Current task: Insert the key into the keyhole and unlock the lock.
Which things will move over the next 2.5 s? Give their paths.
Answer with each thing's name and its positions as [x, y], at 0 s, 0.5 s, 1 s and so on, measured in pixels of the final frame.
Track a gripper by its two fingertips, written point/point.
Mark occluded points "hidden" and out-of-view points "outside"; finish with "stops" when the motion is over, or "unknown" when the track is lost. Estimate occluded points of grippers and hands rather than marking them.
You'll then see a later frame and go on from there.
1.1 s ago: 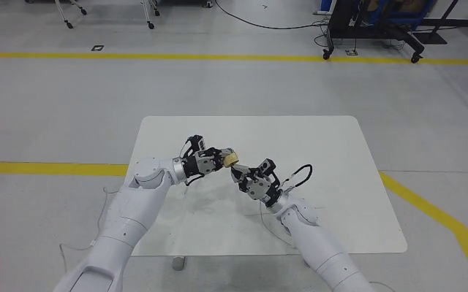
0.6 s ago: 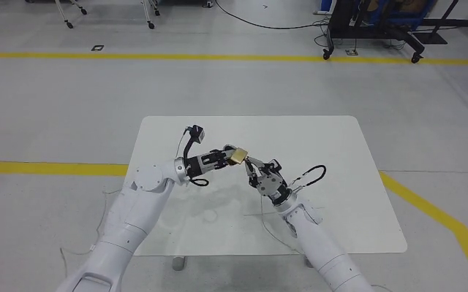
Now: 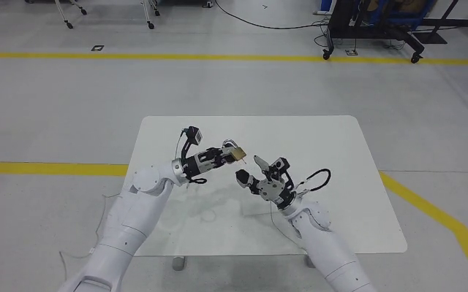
brass padlock: [235, 152] [248, 166] [261, 185] [264, 186] stops
small key: [244, 161] [254, 178] [265, 196] stops
robot's left gripper: [236, 149]/[236, 149] [249, 164]/[249, 164] [261, 183]/[262, 183] [262, 188]/[273, 184] [251, 168]/[267, 159] [209, 148]/[227, 163]
robot's right gripper: [257, 154]/[237, 173] [339, 166]/[312, 175] [367, 175]/[335, 179] stops

